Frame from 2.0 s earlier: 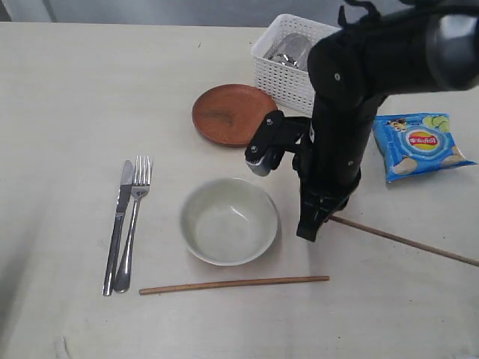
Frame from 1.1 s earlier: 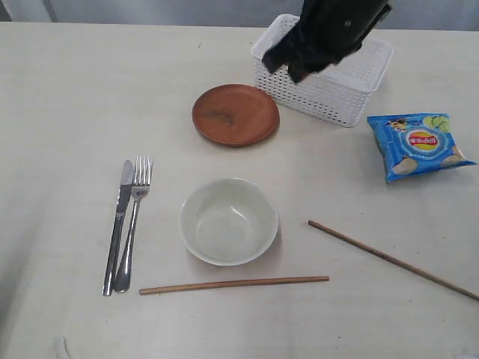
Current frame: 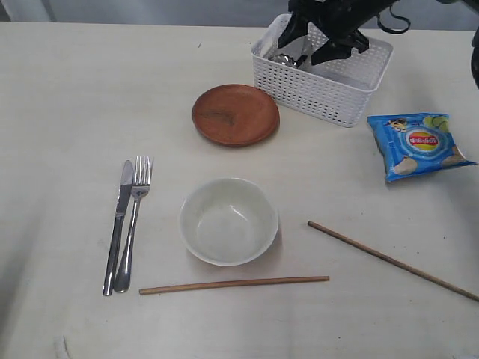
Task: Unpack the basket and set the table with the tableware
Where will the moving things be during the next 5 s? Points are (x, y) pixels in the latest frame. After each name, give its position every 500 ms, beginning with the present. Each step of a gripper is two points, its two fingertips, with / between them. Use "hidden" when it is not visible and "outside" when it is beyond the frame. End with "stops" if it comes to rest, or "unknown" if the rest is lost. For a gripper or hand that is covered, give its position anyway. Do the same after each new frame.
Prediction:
steel cup: (290, 55) (288, 52) (289, 52) (275, 33) (261, 15) (234, 2) (161, 7) (137, 45) (134, 87) (134, 94) (134, 93)
robot's right gripper: (276, 46)/(306, 63) (273, 40)/(305, 60) (272, 46)/(304, 66) (270, 63)/(300, 81) (278, 26)/(313, 38) outside (132, 13)/(184, 8) (121, 62)/(168, 50) (111, 100)/(153, 85) stops

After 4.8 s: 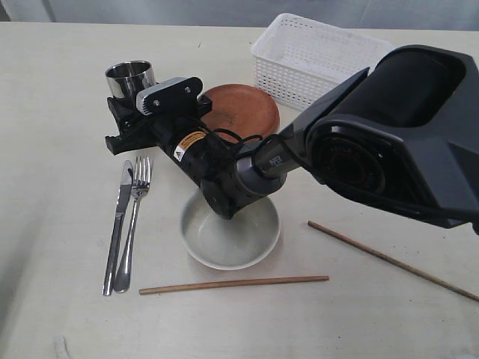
steel cup: (134, 93) (137, 98) (147, 117) stops
white plastic basket: (322, 70) (322, 70) (322, 70) (322, 70) (322, 70) (322, 70) (322, 70) (321, 71) (325, 78) stops
robot's right gripper: (112, 104)/(154, 89) (110, 104)/(155, 87) (108, 104)/(156, 86) (95, 80)/(146, 61) (150, 50)/(163, 49) (259, 28)/(261, 28) (306, 45)/(333, 46) (294, 80)/(313, 71) (294, 102)/(313, 91) (310, 90)/(331, 79) (342, 44)/(366, 34)

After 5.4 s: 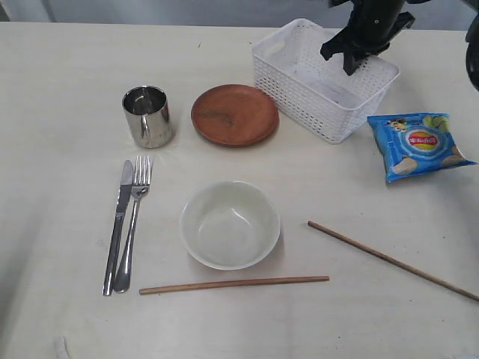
white plastic basket: (324, 80) (362, 36) (364, 8) (353, 11) (350, 18) (351, 43) (348, 36) (336, 58) stops
dark red wooden spoon: hidden (335, 51) (364, 8) (357, 14) (350, 23) (349, 59) (340, 46) (324, 74) (321, 80) stops
robot's right gripper: (344, 76)/(355, 71) (393, 17)/(394, 16) outside outside outside outside outside (355, 27)/(357, 22) (331, 73)/(371, 27) (325, 76)/(385, 54) (361, 92)/(423, 89)

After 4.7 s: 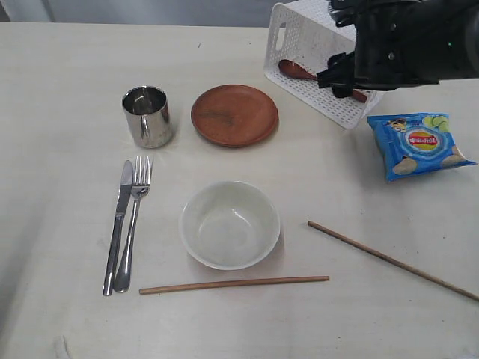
white plastic basket: (333, 62) (334, 57) (335, 52) (343, 45) (363, 36) (361, 39) (356, 38) (342, 44) (320, 58) (315, 61) (315, 61)
dark red wooden spoon: (321, 80) (325, 77) (329, 75) (334, 75) (341, 80) (311, 93) (295, 99) (289, 101) (278, 106) stops
robot's right gripper: (355, 80)/(421, 63) (372, 90)/(434, 84) (388, 85)/(407, 83) (430, 36)/(433, 36) (445, 8)/(448, 7) (431, 23)/(434, 22) (422, 57)/(425, 58) (377, 44)/(379, 46) (358, 48)/(382, 68) outside/(400, 13) (309, 67)/(334, 71)

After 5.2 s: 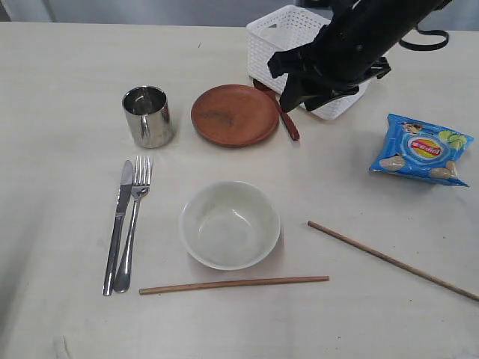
white plastic basket: (315, 61) (315, 61) (315, 61) (315, 61) (321, 59) (327, 60) (330, 64) stops
dark red wooden spoon: (275, 107) (275, 107) (275, 107) (275, 106) (287, 102) (306, 103) (319, 109) (299, 142) (262, 203) (258, 227) (260, 234)
robot's right gripper: (282, 106)/(306, 106) (279, 130)/(301, 129) (280, 137)/(301, 135) (283, 133)/(302, 129) (291, 126)/(301, 124) (313, 133)/(324, 130) (342, 129)/(353, 125) (329, 118)/(341, 111) (287, 244)/(294, 230) (289, 243)/(296, 229) (307, 251)/(324, 215)

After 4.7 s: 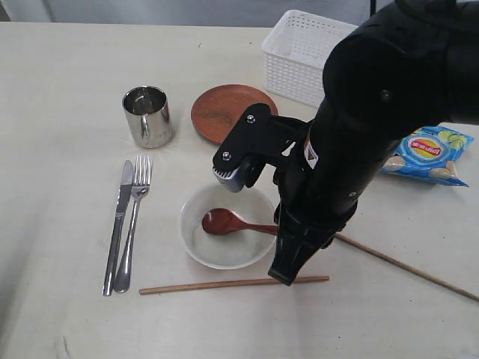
dark red wooden spoon: (263, 229) (258, 237) (258, 236) (258, 234) (258, 233) (258, 232) (258, 232) (258, 232) (258, 232) hidden hidden
wooden chopstick: (397, 263) (397, 263) (397, 263) (397, 263) (408, 242) (425, 208) (442, 174) (270, 209) (203, 234) (201, 240) (216, 236)
robot's right gripper: (290, 244)/(299, 224) (352, 235)/(371, 199) (372, 239)/(398, 215) (342, 266)/(362, 244) (346, 245)/(350, 240) (366, 233)/(368, 229) (382, 160)/(383, 155) (230, 228)/(226, 224) (190, 278)/(185, 276) (158, 290)/(153, 286) (194, 268)/(190, 265)

